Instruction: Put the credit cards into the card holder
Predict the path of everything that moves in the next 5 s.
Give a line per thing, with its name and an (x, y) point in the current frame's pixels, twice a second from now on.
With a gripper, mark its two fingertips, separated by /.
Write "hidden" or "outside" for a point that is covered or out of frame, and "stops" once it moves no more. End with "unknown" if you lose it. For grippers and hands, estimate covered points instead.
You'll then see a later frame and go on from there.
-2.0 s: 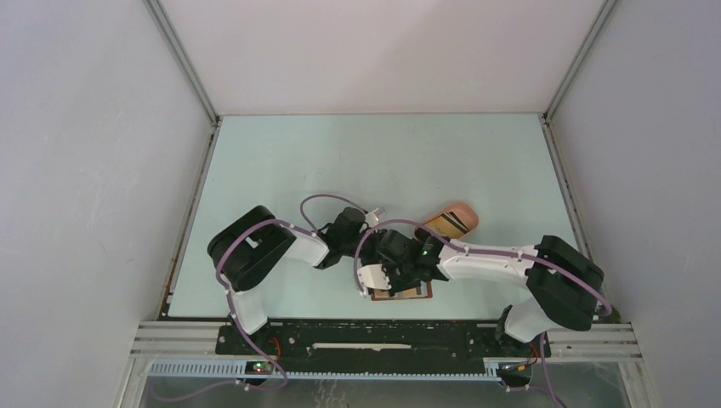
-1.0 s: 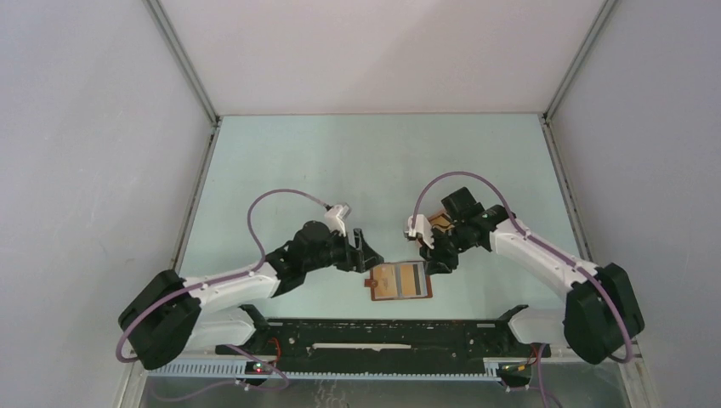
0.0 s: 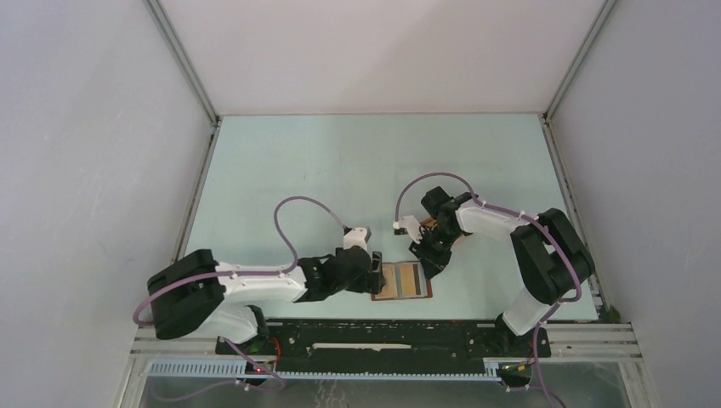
brown leather card holder: (401, 281) (401, 281) (400, 280) (399, 278) (413, 276) (402, 268) (396, 261) (404, 258) stops
robot's left gripper: (360, 278)/(383, 281) (367, 278)/(375, 279) (364, 280)/(364, 280) (367, 273)/(367, 273) (387, 268)/(387, 268) (376, 255)/(376, 255) (366, 261)/(366, 261) (380, 249)/(380, 249) (387, 242)/(387, 242) (395, 245)/(395, 245) (408, 250)/(412, 250)
robot's right gripper: (427, 278)/(428, 275) (428, 277)/(428, 275) (427, 277)/(428, 275) (423, 263)/(424, 261) (425, 262)/(425, 262) (442, 252)/(442, 252) (440, 255)/(440, 255) (421, 231)/(421, 231) (427, 257)/(427, 257) (423, 258)/(423, 258) (420, 260)/(420, 260)

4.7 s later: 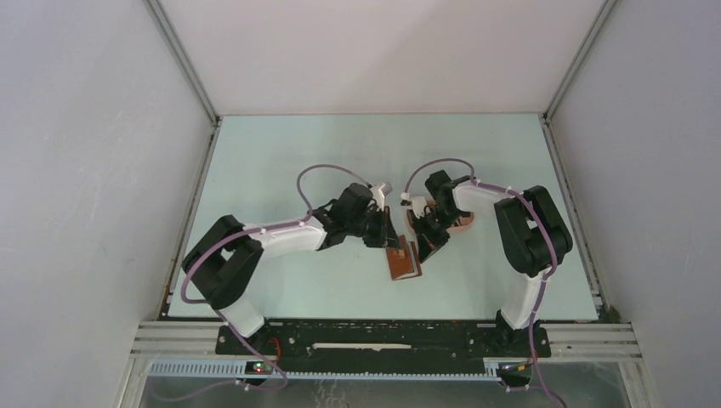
brown leather card holder: (402, 258) (403, 259) (402, 258) (402, 258) (404, 259) (406, 258) (407, 257) (407, 257) (386, 251) (376, 252) (378, 251)
robot's left gripper: (402, 247)/(402, 247) (407, 253)/(416, 252) (411, 240)/(425, 240) (382, 253)/(392, 254) (386, 260)/(397, 260) (388, 259)/(401, 259) (391, 259)/(404, 255) (402, 259)/(404, 258) (380, 253)/(382, 254) (371, 253)/(372, 255) (379, 257)/(378, 258)
robot's right gripper: (420, 260)/(420, 260) (420, 260)/(420, 260) (421, 260)/(421, 260) (423, 249)/(423, 249) (410, 244)/(410, 244) (411, 261)/(411, 261) (413, 260)/(413, 260) (417, 261)/(417, 261) (432, 234)/(432, 234) (422, 227)/(428, 218) (410, 237)/(413, 229)

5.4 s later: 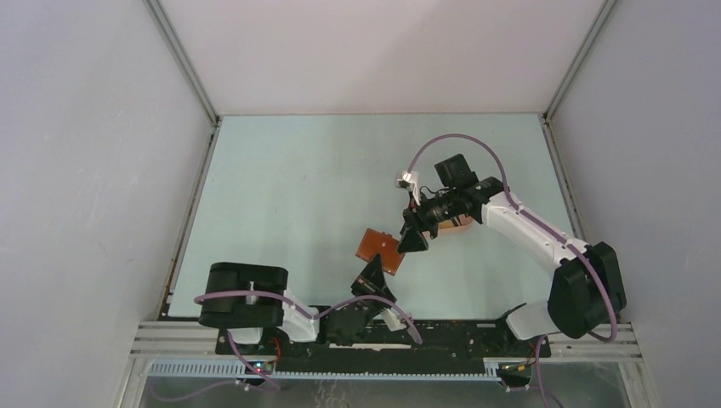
brown leather card holder: (381, 250) (373, 250) (349, 230) (365, 248) (369, 252) (370, 251) (372, 252) (376, 253) (384, 254) (388, 259) (388, 265)
robot's left gripper: (380, 255)/(379, 256) (370, 254)/(371, 255) (339, 229)/(341, 231) (361, 256)/(362, 258) (361, 254)/(363, 256) (361, 255)/(363, 257) (364, 256)/(365, 258) (367, 256)/(368, 259) (380, 255)/(381, 257) (387, 260)/(387, 262) (386, 264)/(386, 266)
robot's right gripper: (397, 250)/(401, 234) (400, 232)/(408, 224) (398, 240)/(400, 228) (389, 225)/(393, 225) (383, 233)/(388, 233) (381, 244)/(386, 242) (382, 245)/(382, 245) (386, 240)/(386, 240) (393, 236)/(393, 236) (394, 245)/(394, 245) (395, 242)/(397, 238)

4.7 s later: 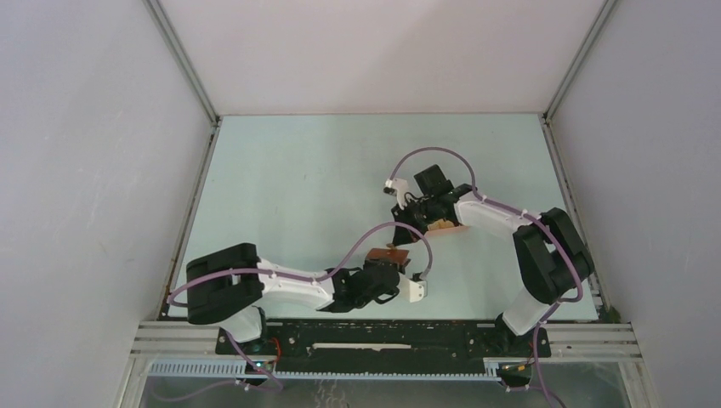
robot's left gripper: (386, 260)/(386, 262) (384, 267)/(384, 279) (380, 260)/(388, 289) (369, 255)/(374, 260) (382, 260)/(382, 260) stops
robot's right gripper: (394, 243)/(394, 243) (400, 239)/(403, 236) (404, 240)/(408, 234) (407, 248)/(408, 234) (396, 261)/(394, 246) (391, 253)/(390, 242) (390, 254)/(389, 249) (390, 253)/(390, 253) (389, 255)/(389, 255) (390, 260)/(390, 260) (390, 262)/(390, 262)

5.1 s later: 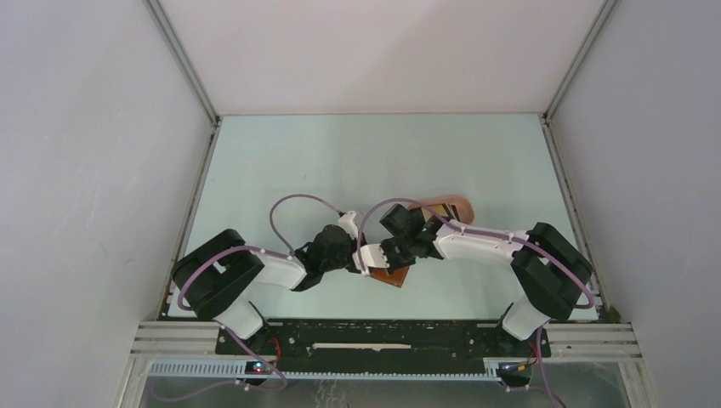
robot's left gripper: (381, 261)/(381, 261) (381, 261)/(381, 261) (378, 260)/(378, 260) (355, 240)/(365, 243) (312, 200)/(338, 212) (292, 190)/(321, 198) (290, 192)/(319, 201) (289, 193)/(318, 203) stops
robot's right gripper: (390, 262)/(390, 262) (390, 263)/(390, 263) (392, 267)/(389, 261) (404, 264)/(400, 239) (446, 200)/(468, 175) (460, 170)/(489, 154) (462, 173)/(492, 157) stops

